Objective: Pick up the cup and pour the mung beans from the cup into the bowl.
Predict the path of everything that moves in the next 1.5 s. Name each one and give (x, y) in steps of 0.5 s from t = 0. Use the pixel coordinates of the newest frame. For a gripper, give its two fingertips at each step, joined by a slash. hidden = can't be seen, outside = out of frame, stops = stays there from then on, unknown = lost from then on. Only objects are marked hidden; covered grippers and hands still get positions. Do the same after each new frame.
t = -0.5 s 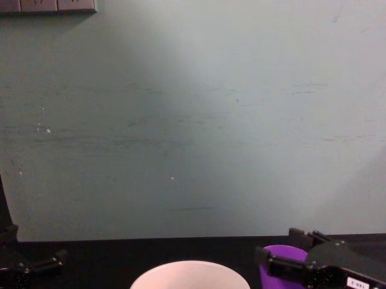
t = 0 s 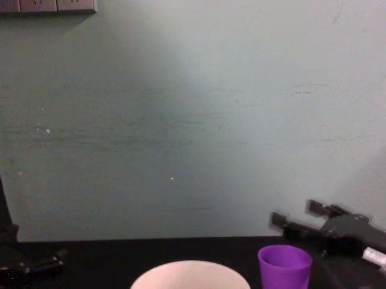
right gripper: (273, 219)/(310, 206) (327, 204)/(373, 197) outside outside

